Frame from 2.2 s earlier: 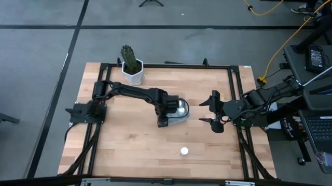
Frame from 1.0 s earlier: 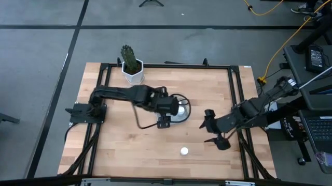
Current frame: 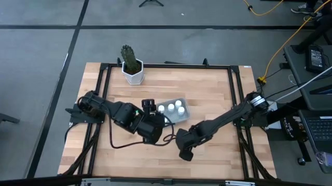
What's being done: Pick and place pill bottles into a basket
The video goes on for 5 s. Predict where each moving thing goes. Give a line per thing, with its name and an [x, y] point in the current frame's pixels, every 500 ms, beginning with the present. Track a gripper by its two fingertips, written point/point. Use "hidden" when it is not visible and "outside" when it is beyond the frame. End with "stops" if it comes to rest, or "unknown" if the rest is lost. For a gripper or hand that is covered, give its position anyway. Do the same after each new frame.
robot's left gripper: [158, 113]/[159, 127] [157, 116]/[157, 131] [157, 116]/[158, 131] [157, 117]/[158, 131] [157, 118]/[157, 132] [154, 120]/[154, 135] [135, 96]/[139, 112] [113, 59]/[120, 75] [111, 56]/[117, 71] stops
robot's right gripper: [183, 154]/[188, 142] [183, 157]/[189, 145] [181, 156]/[187, 145] [183, 155]/[186, 148] [182, 141]/[183, 135] [177, 123]/[177, 117] [173, 118]/[173, 112] [176, 124]/[176, 118] [172, 118]/[172, 112] [172, 119]/[172, 114] [174, 120]/[174, 114]

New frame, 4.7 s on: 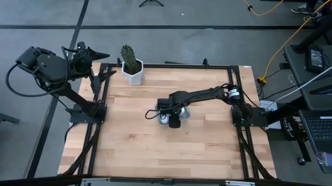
robot's left gripper: [111, 56]/[117, 71] [111, 57]/[117, 72] [124, 80]/[125, 96] [143, 102]/[143, 113] [129, 92]/[132, 98] [131, 95]/[133, 104] [132, 104]/[130, 116] stops
robot's right gripper: [173, 119]/[173, 114] [173, 121]/[174, 111] [167, 113]/[168, 101] [175, 109]/[177, 97] [176, 110]/[179, 98] [176, 111]/[180, 99] [176, 111]/[179, 99] [173, 111]/[176, 98] [181, 109]/[180, 96] [212, 105]/[213, 93] [208, 115]/[206, 105]

